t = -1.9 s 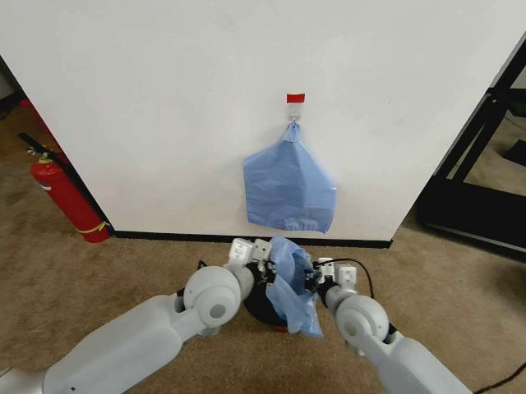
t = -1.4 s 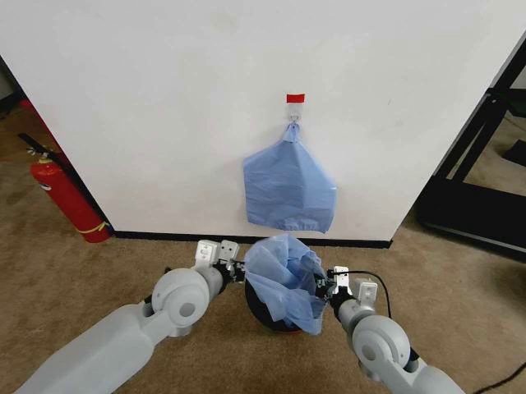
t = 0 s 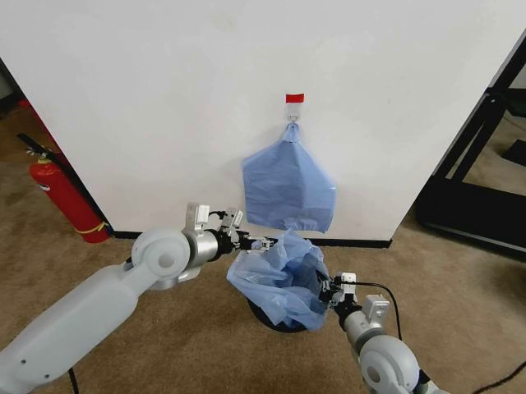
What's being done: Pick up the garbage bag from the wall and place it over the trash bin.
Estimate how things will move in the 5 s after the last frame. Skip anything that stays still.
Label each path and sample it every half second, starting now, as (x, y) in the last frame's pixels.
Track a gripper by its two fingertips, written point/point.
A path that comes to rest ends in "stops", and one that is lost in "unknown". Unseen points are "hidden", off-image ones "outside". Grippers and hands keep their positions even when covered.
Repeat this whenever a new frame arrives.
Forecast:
blue plastic garbage bag: (282, 281) (282, 281) (282, 282) (281, 280) (281, 278) (286, 278) (293, 278) (298, 274) stops
red trash bin with black rim: (284, 295) (284, 296) (285, 296) (285, 293) (286, 289) (293, 284) (300, 282) (303, 279) stops
robot's left gripper: (249, 235)/(275, 240) (242, 244)/(266, 249) (252, 250)/(261, 252) (254, 251)/(254, 251) (241, 254)/(241, 254) (236, 275)/(236, 275) (234, 258)/(248, 261) (247, 292)/(278, 292) (271, 303)/(301, 300) (274, 293)/(301, 288) (286, 292)/(297, 290)
robot's right gripper: (319, 270)/(318, 270) (318, 271)/(318, 271) (320, 271)/(320, 271) (320, 272)/(320, 272) (318, 268)/(318, 268) (324, 267)/(324, 267) (334, 271)/(333, 271) (342, 267)/(342, 267) stops

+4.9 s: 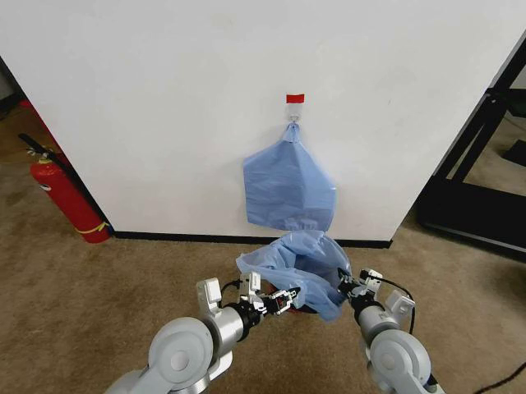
blue plastic garbage bag: (299, 272) (298, 271) (298, 270) (300, 275) (295, 283) (297, 281) (302, 278) (298, 278) (295, 278) (294, 280) (293, 281)
robot's left gripper: (284, 293)/(298, 290) (289, 292)/(289, 292) (286, 302)/(286, 302) (277, 324)/(277, 324) (275, 321)/(276, 321) (273, 326)/(273, 326) (251, 313)/(266, 316) (289, 266)/(294, 268) (295, 270)/(295, 270) (303, 278)/(303, 278) (306, 282)/(306, 282)

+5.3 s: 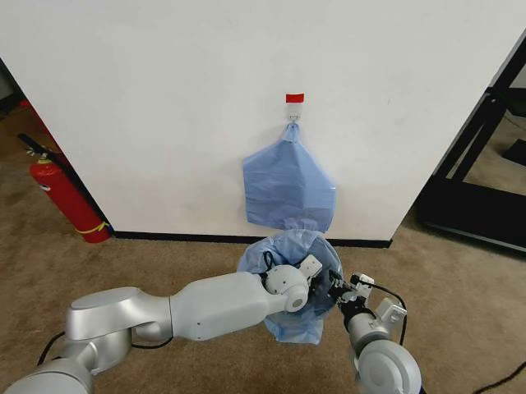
blue plastic garbage bag: (292, 282) (289, 282) (287, 282) (283, 279) (280, 276) (276, 272) (270, 270) (263, 265) stops
red trash bin with black rim: (294, 280) (292, 279) (289, 278) (285, 277) (281, 275) (277, 274) (272, 272) (266, 270) stops
robot's left gripper: (307, 282)/(307, 282) (305, 283)/(305, 283) (295, 279)/(295, 279) (297, 278)/(297, 278) (307, 259)/(307, 259) (256, 249)/(256, 249) (248, 252)/(260, 254) (236, 257)/(266, 263) (233, 248)/(263, 252) (170, 236)/(205, 239) (145, 266)/(184, 268)
robot's right gripper: (333, 271)/(333, 271) (333, 268)/(333, 268) (327, 268)/(327, 268) (328, 269)/(328, 269) (321, 266)/(321, 266) (308, 272)/(308, 271) (310, 276)/(304, 271) (320, 268)/(302, 255) (357, 247)/(326, 245) (414, 268)/(373, 266) (413, 267)/(369, 266)

